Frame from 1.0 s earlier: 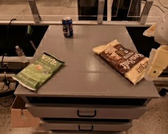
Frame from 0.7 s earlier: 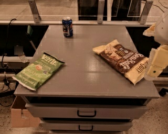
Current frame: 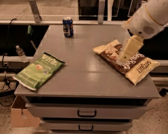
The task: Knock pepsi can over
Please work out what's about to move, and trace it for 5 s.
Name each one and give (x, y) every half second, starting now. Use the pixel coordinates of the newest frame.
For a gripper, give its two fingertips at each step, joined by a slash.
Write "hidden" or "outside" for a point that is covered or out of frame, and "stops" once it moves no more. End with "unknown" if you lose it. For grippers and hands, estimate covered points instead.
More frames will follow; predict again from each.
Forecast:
blue pepsi can: (68, 27) (68, 27) (68, 27) (68, 27) (68, 27) (68, 27) (68, 27) (68, 27) (68, 27) (68, 26) (71, 24)
cream two-finger gripper: (119, 63)/(122, 26) (99, 51)/(107, 19) (87, 44)/(97, 16) (81, 42)/(93, 17) (74, 39)/(88, 19) (69, 36)/(83, 20) (63, 34)/(75, 20) (59, 32)/(69, 19) (57, 32)/(67, 19) (61, 28)/(64, 23) (64, 25)/(67, 20)

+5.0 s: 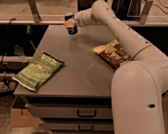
blue pepsi can: (71, 24) (74, 21) (77, 21) (77, 28) (76, 35) (72, 39) (69, 41) (66, 43) (63, 46) stops
cream two-finger gripper: (64, 25)/(67, 20) (68, 23)/(71, 18) (70, 25)/(73, 19) (72, 33)/(74, 26) (71, 40)/(73, 33) (68, 44)/(71, 36) (67, 47)/(70, 37) (67, 49)/(70, 35) (67, 51)/(71, 34) (76, 41)/(82, 23) (86, 31)/(94, 12)

